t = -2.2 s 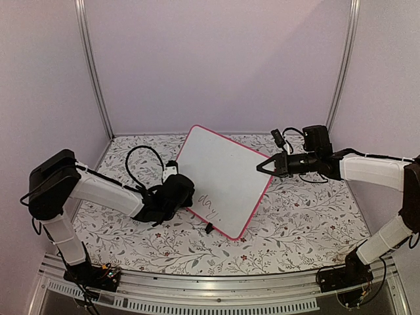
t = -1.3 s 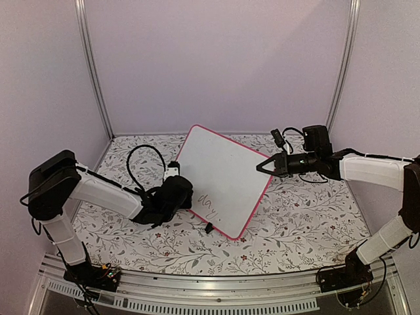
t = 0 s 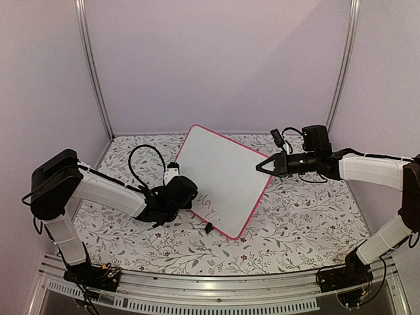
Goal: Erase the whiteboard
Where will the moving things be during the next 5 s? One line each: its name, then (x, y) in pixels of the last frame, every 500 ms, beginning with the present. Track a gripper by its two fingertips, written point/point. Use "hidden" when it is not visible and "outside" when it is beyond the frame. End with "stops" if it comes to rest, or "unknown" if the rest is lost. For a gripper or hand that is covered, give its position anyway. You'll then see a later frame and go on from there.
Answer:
pink-framed whiteboard: (219, 179) (219, 179) (219, 179) (218, 178) (218, 178) (219, 179) (221, 180) (225, 180) (229, 177) (233, 183) (234, 182)
robot's left gripper: (178, 191)/(183, 191) (179, 190)/(184, 190) (175, 190)/(180, 190) (168, 192)/(173, 191) (181, 187)/(186, 187) (186, 195)/(190, 194) (182, 198)/(186, 196) (181, 198)/(184, 196) (180, 197)/(183, 195) (180, 194)/(183, 192) (181, 193)/(184, 191)
robot's right gripper: (257, 169)/(257, 169) (257, 169)/(257, 169) (256, 169)/(257, 169) (256, 169)/(256, 169) (256, 169)/(256, 169) (257, 169)/(257, 169) (261, 170)/(262, 170) (265, 172)/(266, 172) (273, 167)/(273, 167) (276, 173)/(276, 173) (277, 173)/(277, 174)

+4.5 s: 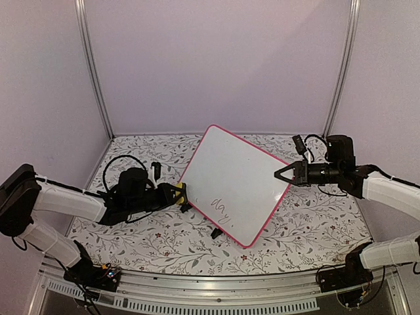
yellow and black eraser: (180, 194) (182, 193) (182, 193) (192, 202) (197, 205) (194, 197) (195, 197) (197, 208) (192, 211) (208, 186) (214, 194)
robot's left gripper: (180, 194)/(183, 192) (181, 193)/(184, 191) (181, 193)/(184, 191) (194, 206)/(197, 205) (202, 213)/(206, 212) (193, 197)/(196, 196) (193, 200)/(197, 199) (196, 209)/(200, 208) (192, 215)/(196, 214) (206, 184)/(210, 183) (214, 196)/(218, 196)

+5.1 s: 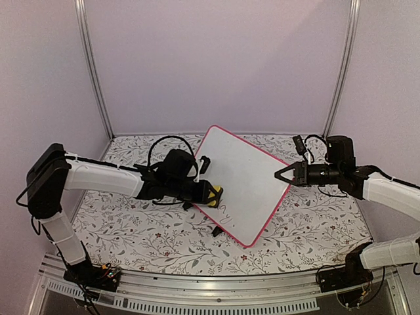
yellow and black eraser: (215, 196) (209, 212) (208, 216) (212, 204) (214, 210) (210, 219) (211, 217) (213, 215) (210, 220) (212, 212) (217, 200)
robot's left gripper: (214, 197)/(218, 197) (210, 213)/(215, 214) (204, 220)/(208, 220) (213, 205)/(217, 205) (211, 212)/(215, 213) (207, 223)/(212, 224) (210, 214)/(214, 215) (212, 213)/(216, 214) (207, 222)/(211, 222) (213, 211)/(217, 212) (213, 198)/(218, 198)

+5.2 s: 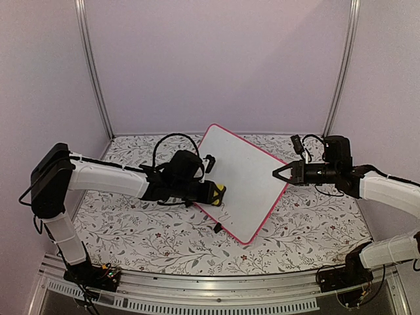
pink-framed whiteboard: (232, 181) (232, 181) (232, 181) (233, 181) (233, 181) (233, 181) (234, 180) (232, 179) (231, 179) (228, 178) (223, 164)
yellow and black eraser: (219, 194) (213, 208) (212, 213) (220, 201) (218, 205) (214, 211) (216, 210) (211, 217) (214, 211) (211, 205) (208, 204)
robot's left gripper: (216, 194)/(220, 194) (211, 208)/(215, 209) (207, 219)/(211, 219) (217, 199)/(222, 200) (215, 207)/(219, 208) (213, 211)/(217, 212) (214, 209)/(218, 210) (210, 214)/(214, 215) (209, 213)/(213, 214) (210, 204)/(214, 205) (207, 203)/(211, 205)
robot's right gripper: (274, 173)/(274, 173) (274, 173)/(274, 173) (273, 173)/(274, 173) (273, 173)/(273, 173) (273, 173)/(274, 173) (273, 173)/(274, 173) (274, 172)/(274, 172) (273, 172)/(273, 172) (272, 172)/(273, 172) (269, 170)/(269, 170) (265, 154)/(265, 154)

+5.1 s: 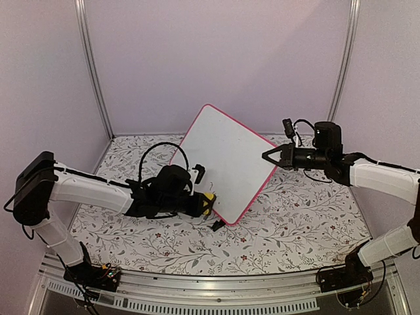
pink-framed whiteboard: (222, 162) (222, 169) (222, 174) stops
yellow and black eraser: (208, 203) (207, 203) (206, 204) (200, 216) (201, 210) (208, 198) (208, 200) (205, 206) (203, 211) (201, 216) (211, 207)
robot's left gripper: (206, 203)/(210, 204) (202, 195)/(207, 196) (204, 201)/(209, 203) (197, 218)/(201, 219) (207, 197)/(211, 198) (207, 193)/(212, 194) (205, 200)/(209, 201) (202, 209)/(206, 210) (200, 212)/(205, 213) (199, 216)/(203, 217) (209, 207)/(213, 208)
robot's right gripper: (263, 155)/(263, 155) (259, 163)/(260, 164) stops

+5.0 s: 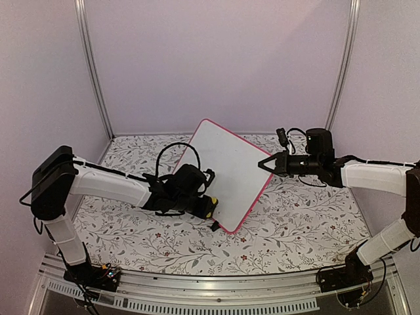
yellow and black eraser: (211, 207) (208, 211) (200, 215) (198, 209) (205, 209) (210, 213) (208, 216) (205, 218) (210, 217) (212, 217) hidden
robot's left gripper: (209, 207)/(213, 208) (203, 215)/(207, 216) (198, 216)/(203, 218) (189, 207)/(194, 208) (207, 208)/(211, 210) (208, 212)/(212, 214) (198, 219)/(202, 220) (201, 218)/(205, 220) (207, 216)/(211, 219) (205, 215)/(210, 218) (189, 217)/(194, 219)

